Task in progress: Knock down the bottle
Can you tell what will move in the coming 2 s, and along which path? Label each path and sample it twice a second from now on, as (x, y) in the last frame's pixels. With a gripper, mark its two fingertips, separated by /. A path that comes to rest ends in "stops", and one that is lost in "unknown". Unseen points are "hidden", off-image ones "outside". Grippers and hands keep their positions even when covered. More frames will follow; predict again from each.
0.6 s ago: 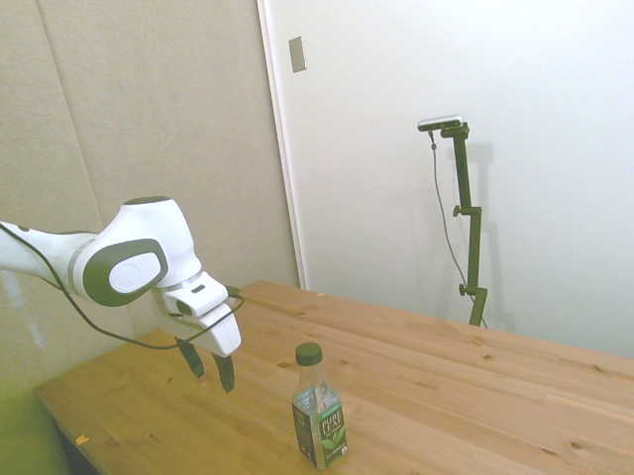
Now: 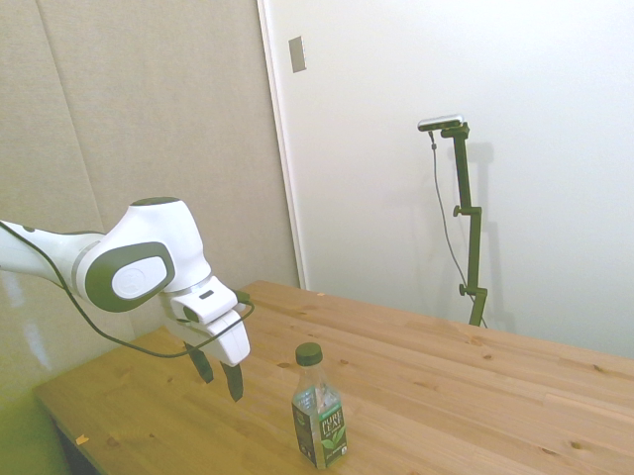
Pure Leaf bottle with green cap: (318, 412) (318, 412) (323, 408) (329, 404) (334, 401)
robot gripper: (209, 383)/(238, 401) (227, 395)/(245, 409) (259, 383)/(272, 393) (291, 371)/(299, 376) (323, 359)/(327, 360)

